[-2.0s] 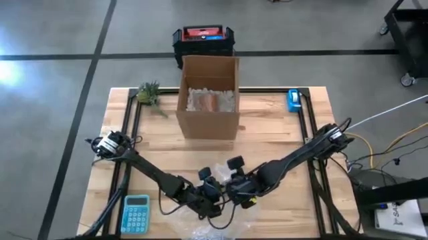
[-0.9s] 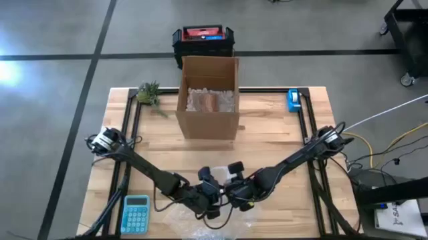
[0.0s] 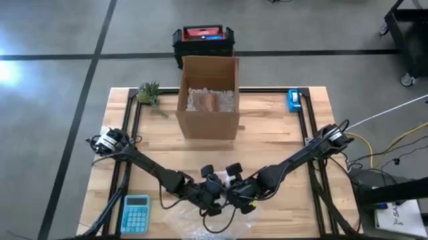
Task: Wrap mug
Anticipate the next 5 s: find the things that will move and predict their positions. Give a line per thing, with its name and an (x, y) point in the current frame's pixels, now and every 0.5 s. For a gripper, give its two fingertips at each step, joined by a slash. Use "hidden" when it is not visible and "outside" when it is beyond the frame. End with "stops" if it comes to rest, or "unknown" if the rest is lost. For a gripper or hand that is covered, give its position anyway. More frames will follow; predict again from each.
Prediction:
right gripper: (225, 190)/(225, 193) (225, 189)/(226, 194) (224, 190)/(225, 194) (227, 191)/(229, 195) (236, 191)/(239, 198) (234, 189)/(236, 196) (231, 188)/(234, 195) (229, 188)/(231, 194) (228, 189)/(229, 193) stops

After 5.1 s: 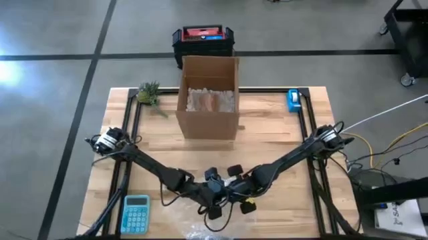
clear bubble wrap sheet: (211, 208) (211, 208) (211, 208) (211, 207) (213, 206) (215, 203) (220, 201) (224, 200) (228, 197) stops
left gripper: (228, 189)/(227, 191) (227, 189)/(226, 191) (223, 189)/(222, 193) (218, 189)/(216, 196) (211, 200)/(208, 207) (204, 213)/(199, 219) (214, 202)/(211, 207) (225, 191)/(223, 195) (234, 183)/(233, 186) stops
right gripper: (225, 189)/(226, 192) (224, 188)/(226, 192) (227, 186)/(229, 190) (233, 183)/(235, 189) (244, 180)/(246, 185) (257, 177)/(257, 181) (252, 181)/(252, 184) (247, 185)/(247, 188) (243, 189)/(243, 191) (237, 193)/(237, 196) (233, 190)/(234, 194)

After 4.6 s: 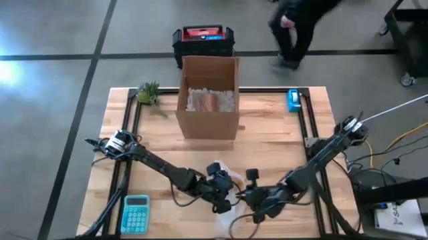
left gripper: (234, 183)/(233, 186) (235, 183)/(234, 186) (232, 181)/(231, 187) (218, 177)/(219, 185) (216, 177)/(217, 186) (225, 181)/(226, 190) (229, 183)/(229, 191) (229, 185)/(229, 189) (229, 186)/(229, 188) (232, 186)/(232, 188) (234, 185)/(234, 188)
right gripper: (235, 193)/(236, 197) (233, 189)/(233, 194) (232, 187)/(232, 191) (231, 188)/(231, 191) (231, 187)/(231, 190) (232, 186)/(232, 190) (230, 186)/(231, 189) (229, 186)/(229, 189) (230, 186)/(231, 190) (232, 185)/(233, 190) (232, 186)/(234, 192)

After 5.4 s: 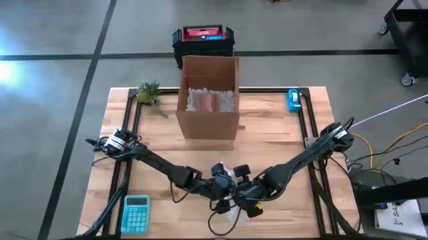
clear bubble wrap sheet: (235, 191) (235, 189) (235, 188) (235, 188) (235, 187) (235, 186) (234, 186) (234, 184) (234, 181) (233, 180) (232, 176)
left gripper: (234, 185)/(234, 187) (223, 183)/(223, 189) (222, 181)/(223, 189) (228, 179)/(230, 187) (230, 179)/(230, 183) (231, 179)/(231, 183) (231, 179)/(231, 183) (231, 179)/(231, 183) (231, 179)/(231, 183) (231, 180)/(231, 183) (228, 177)/(229, 183)
right gripper: (231, 189)/(233, 193) (228, 185)/(228, 189) (226, 183)/(227, 186) (227, 182)/(228, 186) (231, 182)/(233, 189) (241, 203)/(243, 209) (239, 213)/(241, 216) (236, 208)/(237, 210) (236, 187)/(237, 189) (233, 183)/(234, 186) (232, 181)/(232, 183)

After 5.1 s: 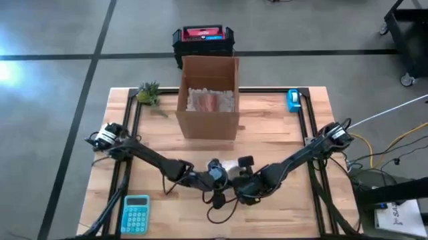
left gripper: (227, 177)/(228, 183) (221, 160)/(223, 166) (225, 161)/(227, 165) (227, 167)/(227, 170) (226, 169)/(226, 171) (224, 170)/(225, 173) (223, 168)/(224, 172) (225, 168)/(226, 172) stops
right gripper: (231, 180)/(232, 183) (229, 176)/(230, 179) (228, 177)/(229, 179) (224, 169)/(225, 173) stops

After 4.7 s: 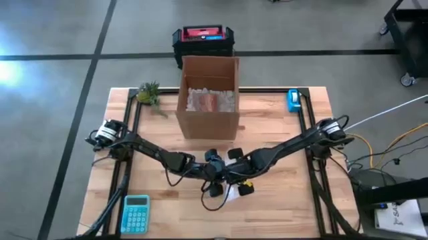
right gripper: (224, 171)/(225, 175) (227, 167)/(228, 171) (232, 165)/(233, 170) (237, 164)/(238, 168) (238, 166)/(239, 169) (238, 168)/(239, 171) (237, 170)/(238, 173) (237, 172)/(238, 175) (240, 173)/(240, 177) (246, 168)/(246, 175) (245, 167)/(245, 175)

